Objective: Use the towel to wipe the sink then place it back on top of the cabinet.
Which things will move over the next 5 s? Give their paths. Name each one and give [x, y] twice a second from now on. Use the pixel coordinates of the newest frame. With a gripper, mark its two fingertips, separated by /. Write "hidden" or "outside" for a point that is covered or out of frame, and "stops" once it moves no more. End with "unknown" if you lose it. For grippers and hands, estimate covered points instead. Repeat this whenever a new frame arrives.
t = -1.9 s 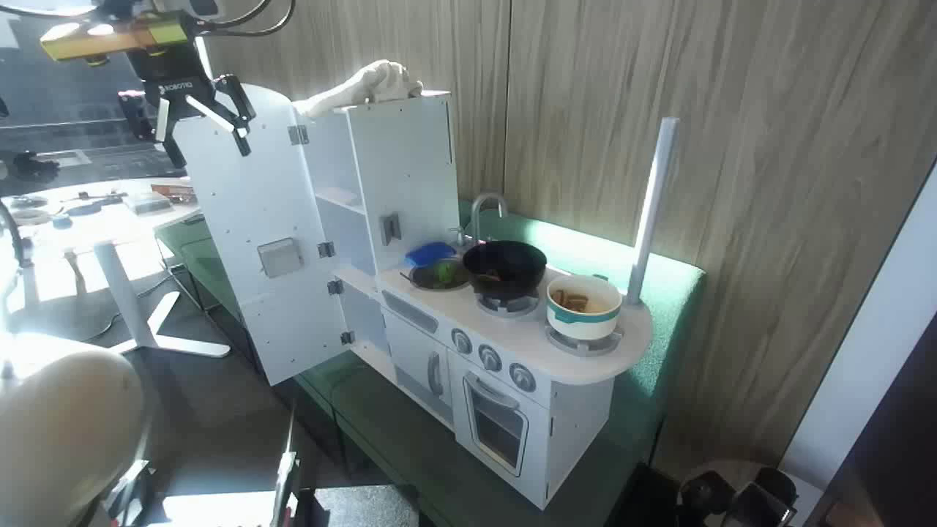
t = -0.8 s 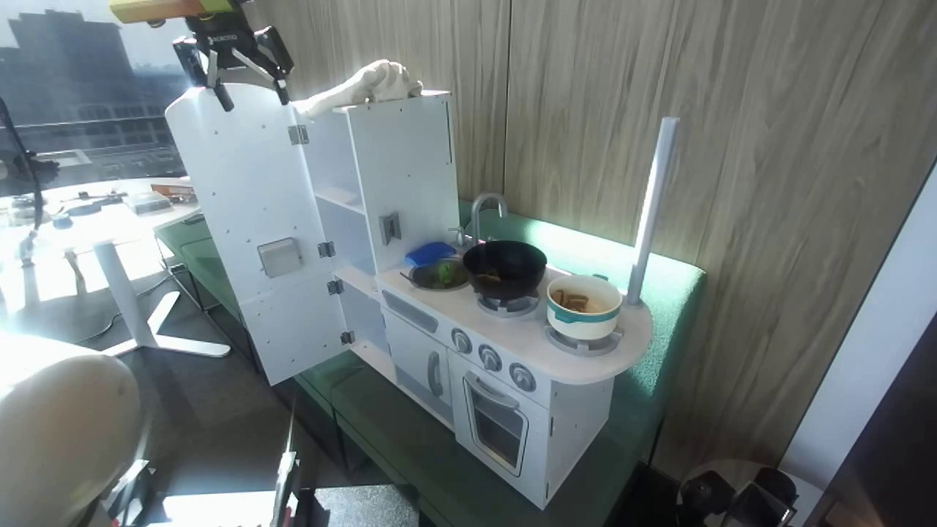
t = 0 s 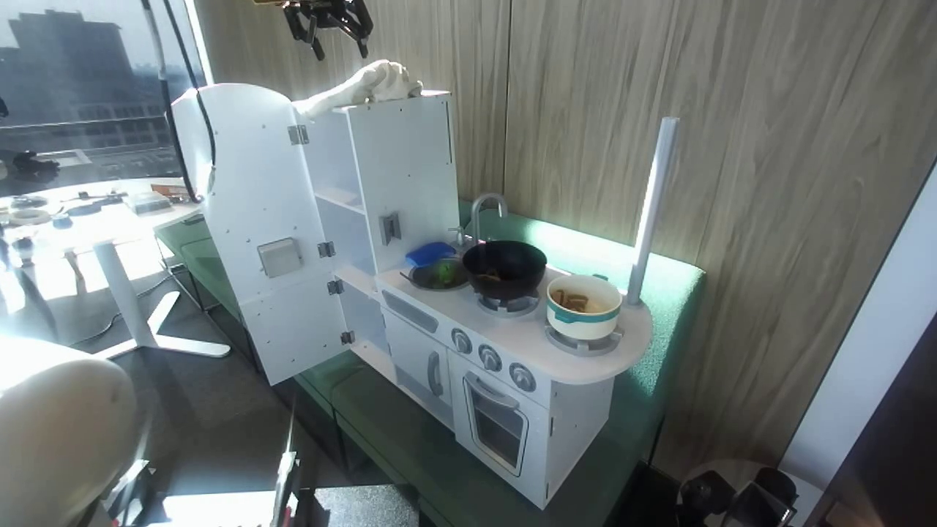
white towel: [366, 85] [366, 85] [365, 89] [347, 84] [340, 57] [335, 32] [325, 48] [365, 123] [414, 208] [432, 228] [446, 230]
gripper: [366, 55]/[325, 58] [391, 78]/[355, 75] [385, 93]/[359, 91] [348, 68]/[343, 68] [339, 22]/[336, 23] outside outside [341, 76]/[337, 76] [409, 161]/[406, 160] [435, 185]/[432, 184] [449, 193]/[446, 192]

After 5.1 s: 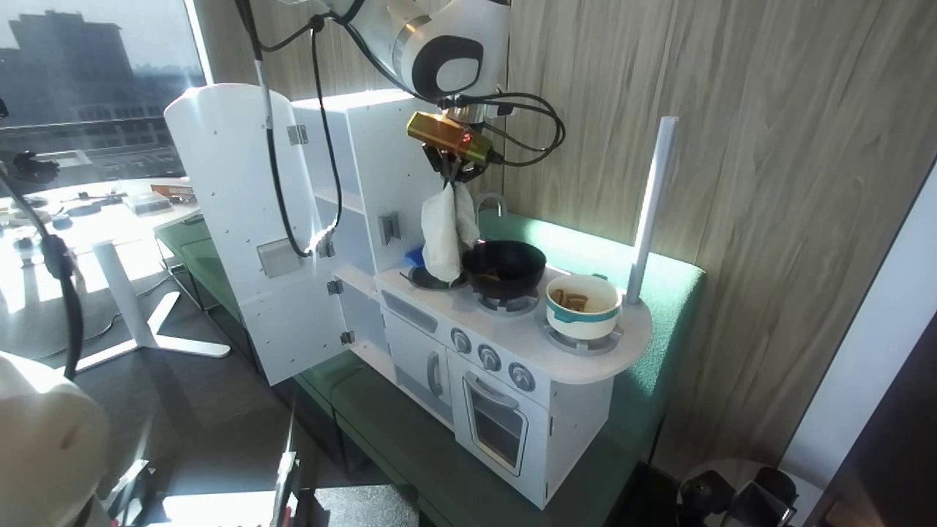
white towel: [448, 230] [440, 264] [438, 275] [438, 275] [437, 276] [435, 277] [434, 278] [438, 276] [440, 276] [437, 281] [435, 284]
black bowl: [504, 269] [504, 269] [504, 269] [504, 269] [496, 270] [483, 272] [469, 273] [438, 353] hidden hidden hidden
gripper: [451, 193]/[448, 192] [454, 174]/[432, 165] [453, 168]/[424, 157] [467, 198]/[432, 182] [478, 258]/[445, 244] [474, 271]/[442, 261] [468, 267]/[453, 263] [464, 259]/[461, 258] [462, 258]/[459, 257] [454, 282]/[450, 282] [453, 273]/[450, 273]

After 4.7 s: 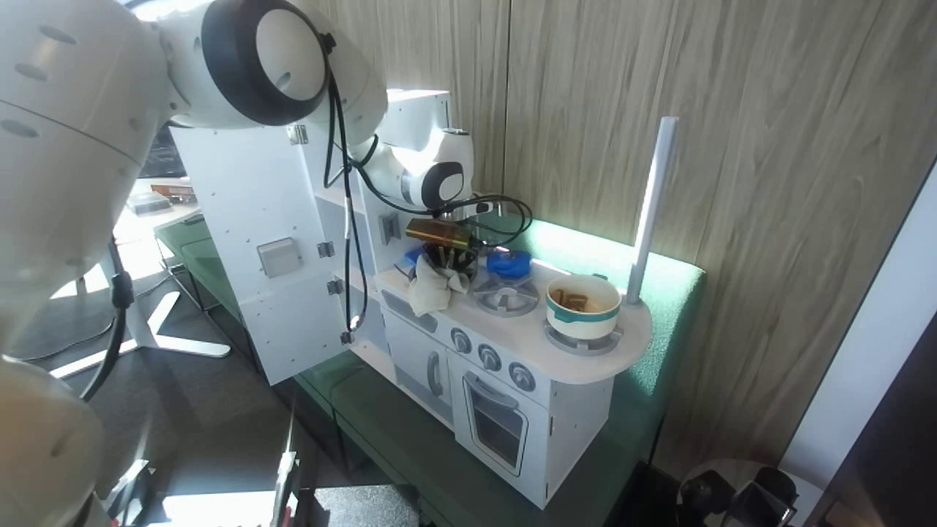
white towel: [435, 284] [435, 285] [435, 284] [436, 279] [436, 274] [425, 248] [409, 182] [400, 136] [394, 111] stops
gripper: [451, 282]/[448, 281] [456, 266]/[453, 265] [450, 288]/[447, 287] [464, 272]/[461, 271] [453, 264]/[450, 263] [433, 211]/[430, 211] [406, 140]/[402, 140] [404, 57]/[400, 57] [376, 29]/[372, 29] [367, 54]/[363, 54] [373, 54]/[347, 54]

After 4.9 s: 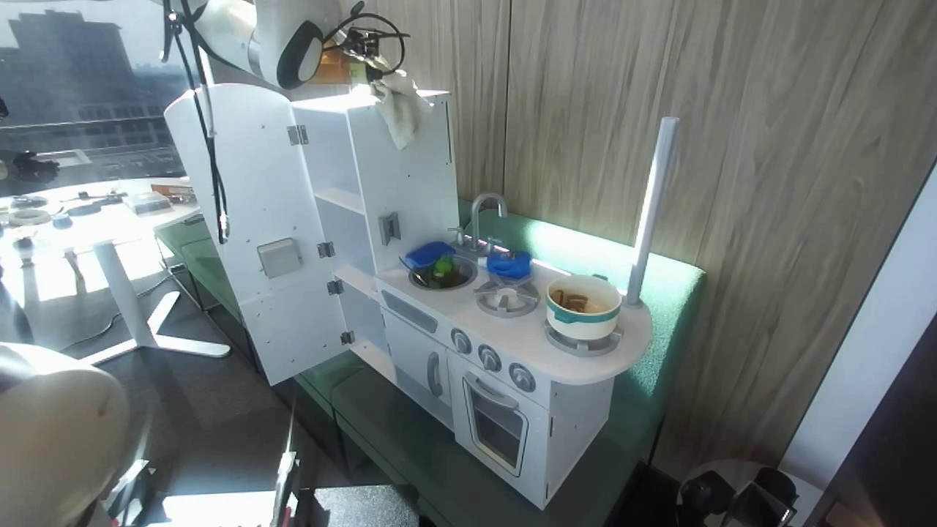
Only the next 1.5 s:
gripper: [370, 56]/[350, 56] [372, 43]/[332, 40] [402, 76]/[361, 66] [425, 190]/[384, 175]

